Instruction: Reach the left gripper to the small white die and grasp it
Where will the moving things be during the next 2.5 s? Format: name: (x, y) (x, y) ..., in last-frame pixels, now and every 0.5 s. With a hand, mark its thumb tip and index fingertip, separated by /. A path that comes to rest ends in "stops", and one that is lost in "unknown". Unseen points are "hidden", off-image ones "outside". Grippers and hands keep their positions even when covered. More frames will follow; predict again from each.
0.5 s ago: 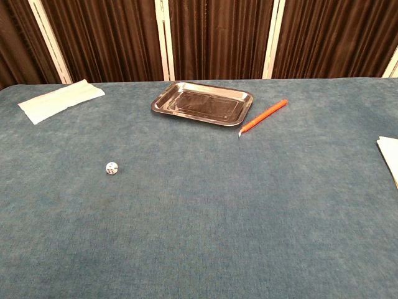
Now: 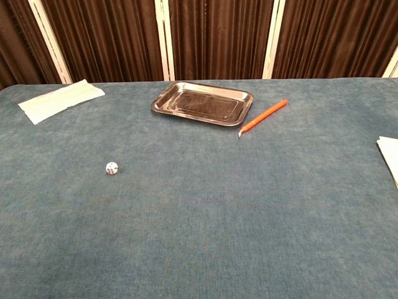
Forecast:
left robot hand: outside (11, 136)/(52, 118) (65, 160)/(100, 145) (73, 174)/(106, 158) (74, 185)/(107, 171) (68, 192)/(103, 179)

